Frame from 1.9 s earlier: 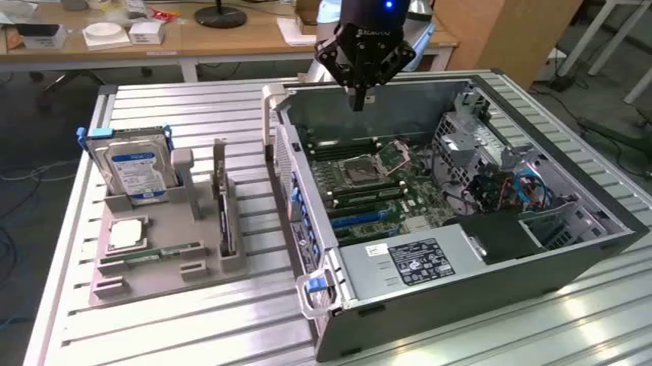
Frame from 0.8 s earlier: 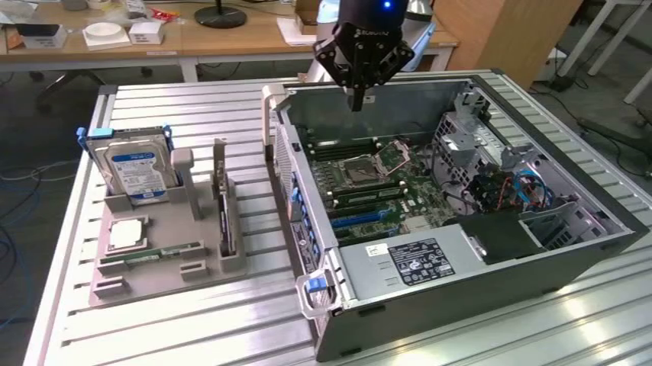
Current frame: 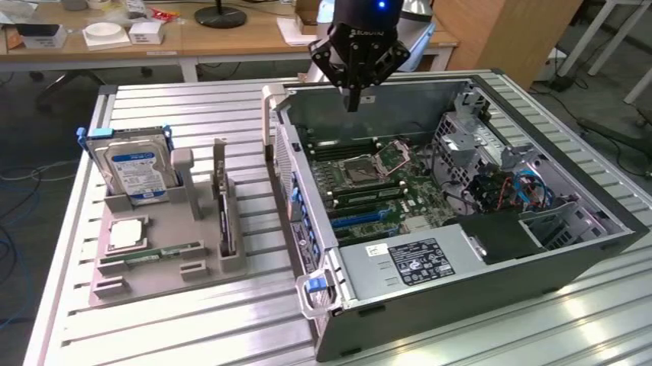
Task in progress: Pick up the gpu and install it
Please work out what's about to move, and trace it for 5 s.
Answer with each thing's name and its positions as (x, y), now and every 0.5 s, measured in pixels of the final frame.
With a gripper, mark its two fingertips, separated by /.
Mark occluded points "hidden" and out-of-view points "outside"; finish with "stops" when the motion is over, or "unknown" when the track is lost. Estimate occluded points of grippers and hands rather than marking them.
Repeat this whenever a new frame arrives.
gripper: (349, 110)/(348, 110) (344, 111)/(344, 111) (340, 111)/(340, 111) (336, 112)/(336, 112) (332, 112)/(332, 112) (327, 113)/(327, 113) (323, 113)/(323, 113) (318, 114)/(317, 114) (313, 114)/(313, 114) (309, 115)/(309, 115) (303, 116)/(303, 116)

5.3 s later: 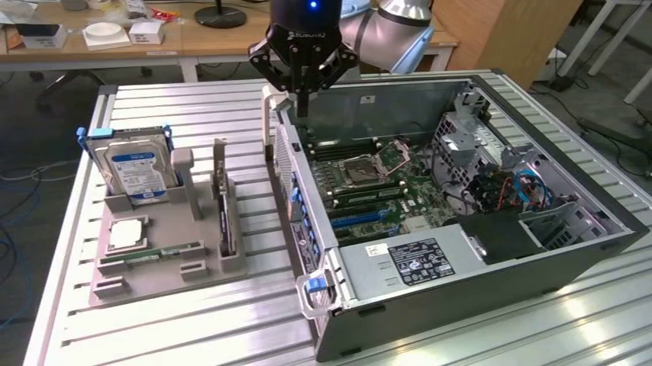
gripper: (300, 116)/(299, 116) (295, 117)/(294, 117) (290, 117)/(290, 117) (285, 118)/(285, 118) (280, 119)/(280, 119) (276, 119)/(275, 119) (269, 120)/(269, 120) (264, 121)/(264, 121) (259, 122)/(259, 122) (254, 123)/(254, 123) (249, 123)/(249, 123)

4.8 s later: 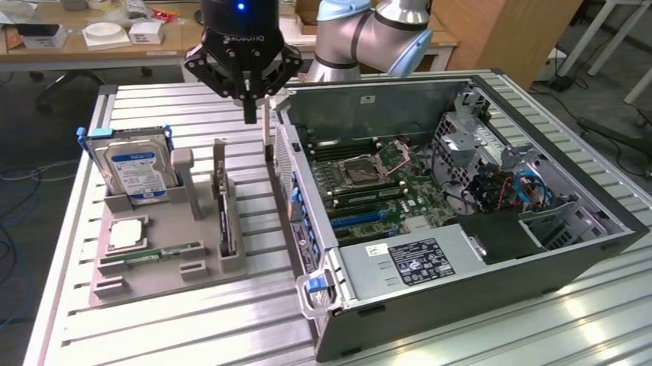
gripper: (251, 123)/(251, 123) (246, 124)/(246, 124) (240, 125)/(240, 125) (234, 125)/(234, 125) (228, 126)/(228, 126) (222, 127)/(222, 127) (215, 128)/(215, 128) (207, 129)/(207, 129) (200, 130)/(200, 130) stops

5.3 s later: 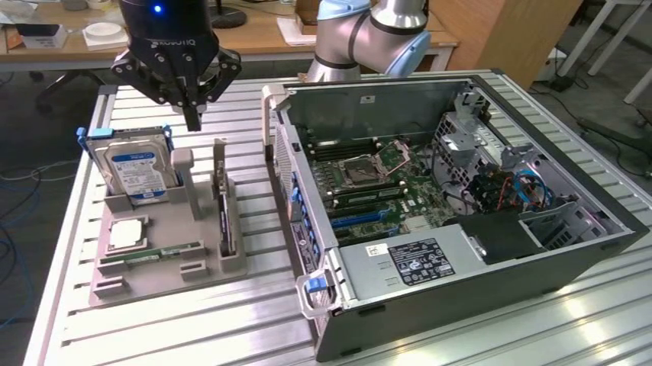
gripper: (195, 131)/(195, 131) (196, 131)/(194, 131) (204, 130)/(187, 131) (211, 129)/(179, 131) (214, 128)/(173, 131) (215, 131)/(174, 136) (216, 137)/(175, 141) (217, 142)/(177, 146) (218, 147)/(178, 151) (220, 151)/(181, 156) (226, 154)/(188, 159)

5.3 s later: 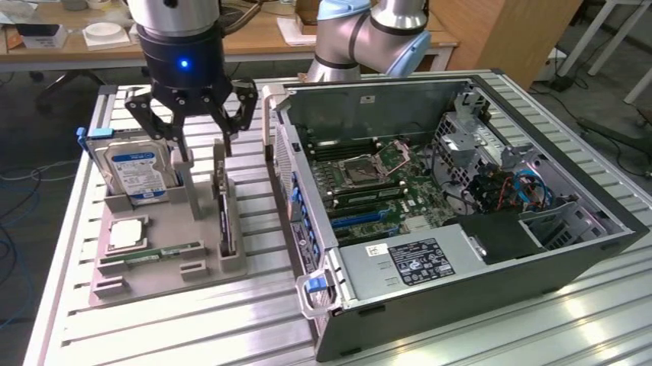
gripper: (227, 156)/(189, 160) (228, 159)/(190, 164) (230, 162)/(192, 167) (231, 165)/(194, 170) (232, 168)/(195, 173) (233, 171)/(196, 176) (234, 173)/(197, 178) (235, 177)/(198, 182) (235, 181)/(200, 186) stops

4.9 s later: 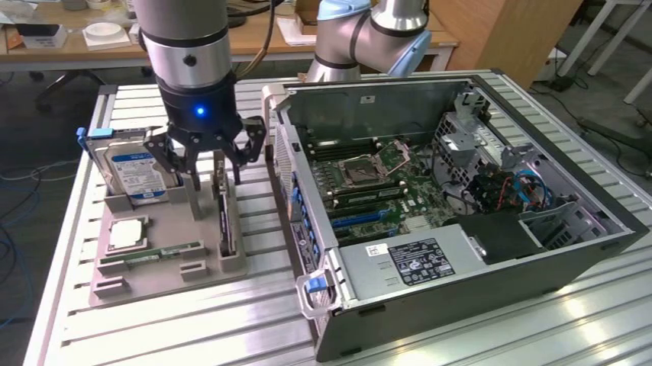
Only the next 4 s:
gripper: (236, 183)/(200, 188) (236, 185)/(201, 190) (236, 188)/(201, 193) (237, 190)/(202, 196) (237, 193)/(203, 199) (238, 197)/(204, 202) (238, 199)/(204, 205) stops

